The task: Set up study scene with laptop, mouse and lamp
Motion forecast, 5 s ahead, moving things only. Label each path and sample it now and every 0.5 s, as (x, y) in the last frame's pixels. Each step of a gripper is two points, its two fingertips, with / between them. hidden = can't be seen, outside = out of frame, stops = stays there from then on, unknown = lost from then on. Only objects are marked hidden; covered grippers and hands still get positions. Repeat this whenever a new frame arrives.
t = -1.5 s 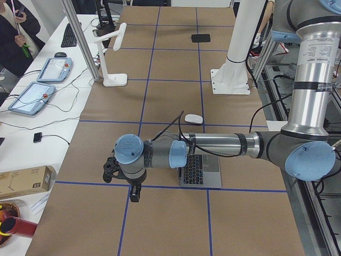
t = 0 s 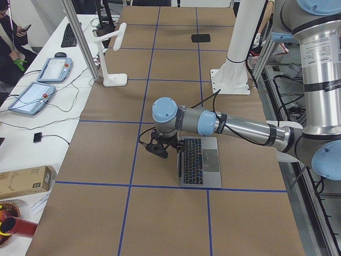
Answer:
grey laptop: (198, 162) (198, 162) (198, 162) (198, 162) (197, 162) (193, 157) (183, 139) (174, 122) (166, 107) (160, 93) (154, 84)
robot's left gripper: (177, 152)/(160, 144) (184, 145)/(167, 141) (186, 141)/(169, 139) (188, 144)/(171, 141) (185, 146)/(176, 145) (181, 140)/(179, 140) (177, 128)/(176, 128) (164, 99)/(163, 99) (151, 73)/(150, 73) (149, 60)/(148, 60) (144, 57)/(143, 56)

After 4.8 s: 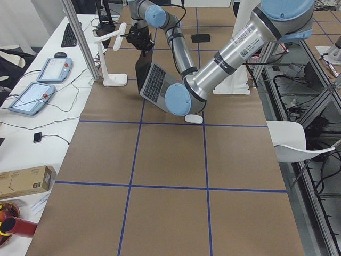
grey laptop: (155, 83) (153, 85) (151, 87) (149, 90) (147, 90) (145, 89) stops
robot's left gripper: (145, 56)/(144, 56) (143, 58)/(143, 58) (143, 66)/(142, 65) (138, 71)/(138, 71) (136, 73)/(135, 73) (135, 73)/(132, 72) (143, 73)/(132, 68) (154, 71)/(144, 62) (162, 77)/(157, 65) (165, 74)/(162, 61) (166, 75)/(165, 62)
robot's right gripper: (185, 9)/(184, 4) (186, 9)/(185, 5) (186, 9)/(185, 4) (186, 9)/(185, 4) (186, 9)/(186, 5) (186, 9)/(186, 5) (186, 9)/(185, 5) (185, 10)/(185, 5) (185, 13)/(187, 10) (190, 18)/(191, 16) (196, 24)/(197, 22)

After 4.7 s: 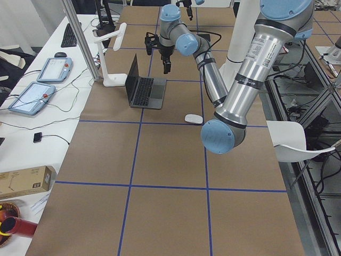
robot's left gripper: (165, 73)/(163, 61) (167, 75)/(166, 62) (168, 75)/(167, 62) (169, 75)/(168, 61) (170, 74)/(170, 61) (171, 75)/(170, 61) (171, 75)/(170, 61) (172, 73)/(172, 60) (172, 73)/(172, 60) (169, 79)/(171, 65) (168, 81)/(170, 67)
robot's right gripper: (192, 21)/(193, 18) (198, 26)/(198, 24) (199, 30)/(199, 29) (201, 34)/(200, 32) (202, 36)/(201, 34) (203, 37)/(202, 35) (203, 37)/(202, 37) (199, 36)/(199, 36) (185, 33)/(185, 33) (176, 35)/(176, 35) (169, 39)/(169, 39)

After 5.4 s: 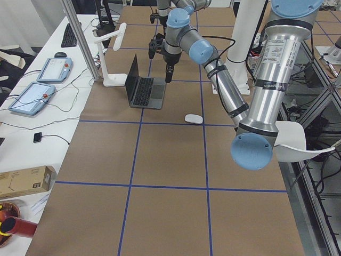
black mouse pad: (164, 43) (163, 50) (161, 57) (161, 64) (162, 67) stops
robot's left gripper: (167, 82)/(169, 68) (167, 82)/(170, 68) (168, 82)/(170, 68) (168, 81)/(170, 67) (165, 88)/(166, 74) (166, 98)/(168, 86) (170, 109)/(172, 98) (178, 118)/(181, 108) (186, 121)/(189, 111) (190, 123)/(193, 113) (193, 124)/(196, 114)
robot's right gripper: (169, 41)/(169, 41) (168, 43)/(168, 42) (167, 44)/(167, 44) (164, 47)/(165, 44) (165, 47)/(166, 40) (166, 41)/(166, 33) (168, 33)/(167, 26) (172, 27)/(170, 20) (175, 22)/(171, 16) (177, 18)/(173, 13) (177, 17)/(173, 11)

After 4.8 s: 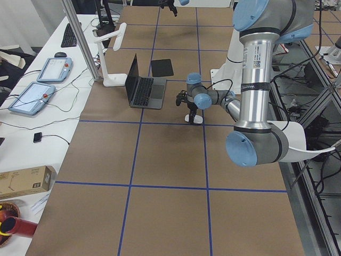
white computer mouse: (194, 119) (192, 112) (191, 105) (188, 96) (179, 78) (171, 67) (163, 58) (162, 59) (161, 60) (161, 63) (161, 65)
robot's left gripper: (192, 124)/(195, 114) (194, 123)/(196, 116) (195, 119)/(197, 113) (189, 101)/(190, 94) (180, 80)/(181, 74) (174, 66)/(174, 60) (164, 61)/(164, 56) (161, 62)/(161, 57) (163, 66)/(163, 61) (164, 71)/(164, 66) (166, 67)/(165, 59)

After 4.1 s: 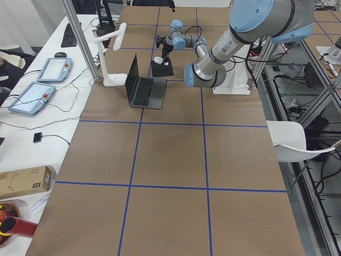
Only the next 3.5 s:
white computer mouse: (161, 61) (161, 63) (161, 66) (161, 69) hidden (161, 69) stops
robot's left gripper: (164, 68)/(163, 63) (164, 71)/(164, 66) (167, 63)/(167, 55) (169, 63)/(170, 54) (161, 85)/(163, 76) (150, 111)/(155, 101) (141, 145)/(147, 131) (134, 186)/(141, 168)
robot's right gripper: (175, 13)/(172, 9) (175, 13)/(172, 9) (174, 12)/(171, 8) (168, 11)/(167, 6) stops

